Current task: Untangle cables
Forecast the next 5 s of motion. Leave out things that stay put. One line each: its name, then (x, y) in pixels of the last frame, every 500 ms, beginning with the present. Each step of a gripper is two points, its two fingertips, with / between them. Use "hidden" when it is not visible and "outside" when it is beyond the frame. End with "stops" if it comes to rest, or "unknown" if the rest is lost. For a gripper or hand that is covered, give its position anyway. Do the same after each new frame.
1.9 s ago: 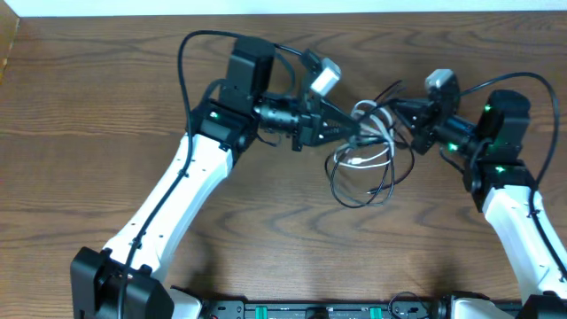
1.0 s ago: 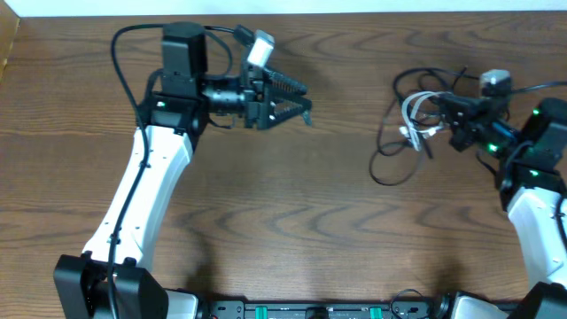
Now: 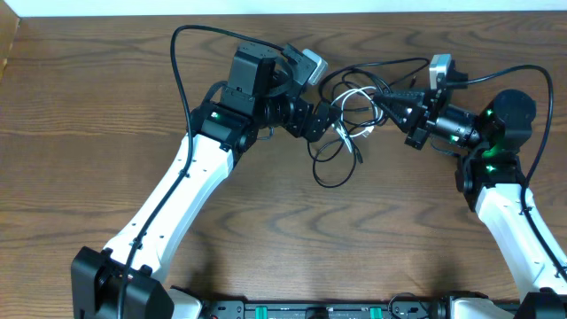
white cable: (356, 115) (340, 130) (330, 126) (310, 132) (289, 131) (235, 125) (170, 146) (166, 144) stops
short black cable: (342, 136) (332, 149) (315, 140) (291, 140) (265, 129) (215, 127) (146, 155) (143, 158) stops
long black cable: (374, 95) (363, 108) (361, 112) (342, 113) (343, 112) (326, 121) (243, 144) (243, 154) stops
robot's left gripper: (309, 88)/(341, 114) (300, 73)/(335, 98) (276, 74)/(311, 92) (205, 78)/(239, 85) (190, 85)/(215, 88) (126, 96)/(144, 93) (68, 119)/(81, 114) (116, 103)/(133, 98) (147, 109)/(189, 105) (134, 113)/(177, 106) (109, 127)/(151, 110)
robot's right gripper: (374, 98)/(374, 98) (362, 110)/(362, 110) (362, 113)/(362, 113) (391, 104)/(391, 104) (419, 98)/(419, 98) (484, 99)/(484, 99) (543, 108)/(543, 108) (525, 108)/(525, 108) (435, 119)/(452, 116) (358, 144)/(389, 135) (307, 190)/(330, 161)

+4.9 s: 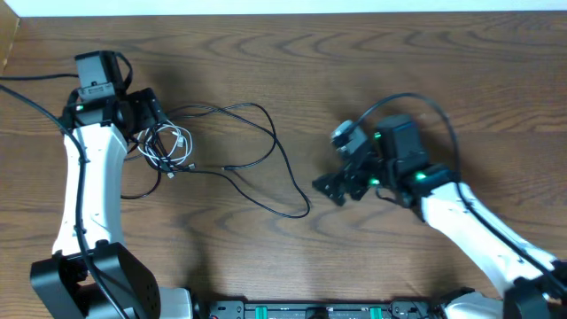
white cable: (166, 144) (166, 144) (166, 144) (178, 143) (237, 142) (284, 142) stops
short black cable: (142, 158) (142, 158) (142, 158) (154, 157) (214, 156) (262, 155) stops
long black cable: (243, 154) (242, 153) (239, 149) (243, 137) (299, 135) (345, 134) (349, 138) (354, 142) stops
robot's left gripper: (111, 125)/(153, 109) (108, 127)/(150, 110) (108, 127)/(150, 110) (108, 128)/(150, 111) (117, 125)/(158, 109) (164, 110)/(205, 114) (204, 122)/(236, 138) (218, 124)/(244, 139) (234, 132)/(247, 140) (233, 122)/(250, 132) (233, 119)/(248, 129)
robot's right gripper: (314, 183)/(339, 157) (287, 216)/(300, 179) (284, 210)/(294, 184) (337, 161)/(337, 161) (460, 149)/(462, 149) (404, 173)/(436, 174) (378, 189)/(403, 183) (374, 188)/(397, 181) stops

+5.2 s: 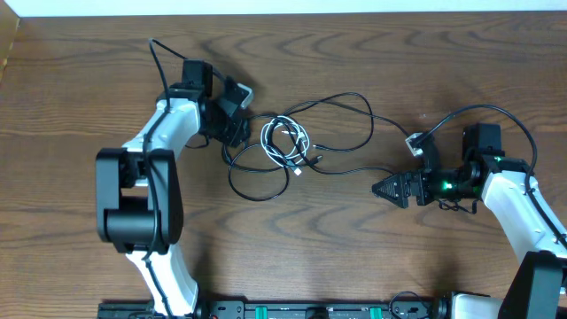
white cable: (284, 142) (286, 142) (297, 134) (302, 125) (307, 117) (316, 118) (325, 124) (327, 130) (330, 139) (322, 150) (318, 158)
short black cable: (262, 155) (263, 155) (278, 149) (282, 142) (286, 136) (295, 137) (307, 141) (310, 147) (312, 155) (310, 170) (314, 175)
long black cable: (356, 144) (356, 144) (365, 142) (371, 141) (376, 140) (384, 147) (396, 156) (400, 161) (404, 168) (403, 178) (399, 174)
robot's left gripper: (234, 126)/(249, 135) (243, 134)/(244, 135) (270, 107)/(271, 107) (285, 89)/(286, 89) (288, 86)/(288, 86) (317, 94)/(317, 94) (322, 97)/(322, 97) (341, 109)/(341, 110) (335, 102)/(335, 103) (287, 71)/(288, 73) (261, 70)/(262, 71)
robot's right gripper: (374, 188)/(395, 180) (374, 188)/(395, 180) (374, 187)/(395, 180) (370, 190)/(389, 182) (359, 181)/(367, 162) (346, 163)/(356, 133) (340, 134)/(363, 98) (350, 112)/(359, 102) (354, 119)/(354, 119) (350, 139)/(350, 139) (373, 130)/(373, 130)

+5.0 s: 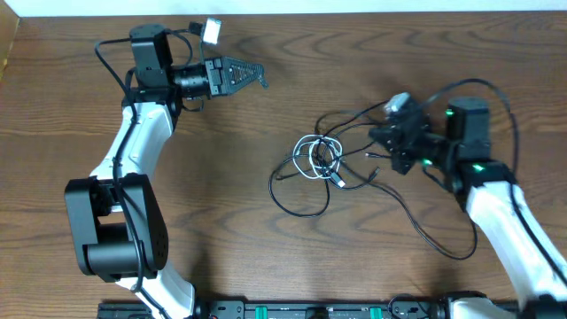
white cable: (318, 158) (319, 157) (319, 156) (319, 157) (319, 157) (319, 157) (323, 155) (335, 150) (339, 146) (352, 146) (361, 161)
short black cable: (314, 175) (314, 175) (314, 175) (314, 175) (314, 175) (314, 176) (323, 175) (348, 164) (357, 157) (372, 159) (384, 168)
long black cable: (399, 174) (400, 167) (400, 171) (399, 175) (399, 175) (398, 175) (395, 162) (396, 116) (416, 100) (461, 119) (477, 138)
robot's left gripper: (261, 70)/(262, 71) (269, 85)/(271, 85) (276, 107)/(278, 108) (275, 107)/(277, 108) (274, 107)/(277, 108) (270, 106)/(280, 109) (267, 108)/(280, 110) (267, 108)/(280, 110) (264, 112)/(279, 113) (237, 130)/(263, 128) (242, 134)/(269, 134)
robot's right gripper: (373, 130)/(373, 130) (398, 128)/(398, 128) (380, 161)/(415, 136) (370, 172)/(401, 150) (332, 174)/(358, 174) (329, 177)/(329, 177) (335, 128)/(335, 128) (404, 6)/(404, 6) outside outside outside

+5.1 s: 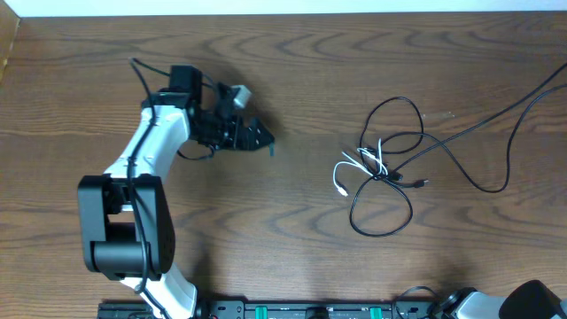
white cable: (363, 165) (364, 165) (364, 165) (365, 165) (365, 165) (365, 165) (357, 160) (319, 136) (293, 119) (315, 134) (315, 145)
short black cable: (386, 170) (386, 171) (386, 171) (386, 172) (386, 172) (386, 172) (377, 167) (330, 142) (283, 128) (239, 158) (232, 161)
long black cable: (478, 142) (478, 142) (478, 143) (478, 144) (478, 144) (478, 144) (476, 142) (465, 133) (456, 128) (459, 142) (457, 154)
robot's left gripper: (249, 139)/(275, 141) (298, 152)/(318, 176) (315, 164)/(340, 186) (335, 184)/(360, 208) (352, 192)/(378, 219) (349, 197)/(375, 221) (362, 205)/(363, 206) (293, 164)/(294, 164) (117, 125)/(119, 125) (36, 156)/(38, 155) (19, 165)/(20, 163)

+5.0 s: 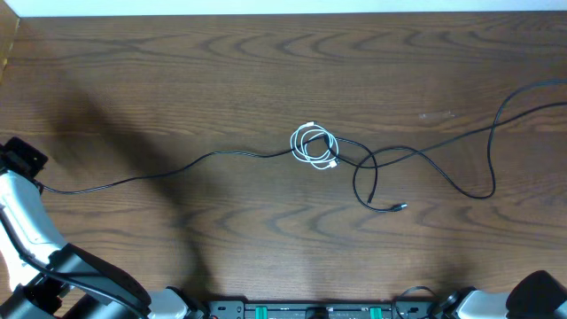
white cable: (315, 145) (316, 145) (317, 145) (318, 145) (319, 144) (319, 144) (319, 144) (320, 144) (323, 144) stops
short black cable: (232, 161) (236, 163) (240, 164) (242, 164) (244, 163) (244, 163) (244, 163) (244, 163) (245, 162) stops
long black cable: (457, 154) (459, 158) (460, 162) (461, 163) (461, 163) (461, 163) (461, 163) (461, 163) (464, 162) (470, 160) (471, 161)
robot's left gripper: (19, 165)/(20, 163) (37, 157)/(38, 156) (65, 145)/(66, 144) (99, 127)/(100, 126) stops
robot's right gripper: outside outside (533, 46)/outside (391, 112)/(428, 104) (333, 179)/(360, 157) (323, 201)/(344, 180) (321, 187)/(341, 169) (331, 186)/(336, 182) (357, 185)/(357, 185) (428, 130)/(428, 130) (425, 128)/(468, 130)

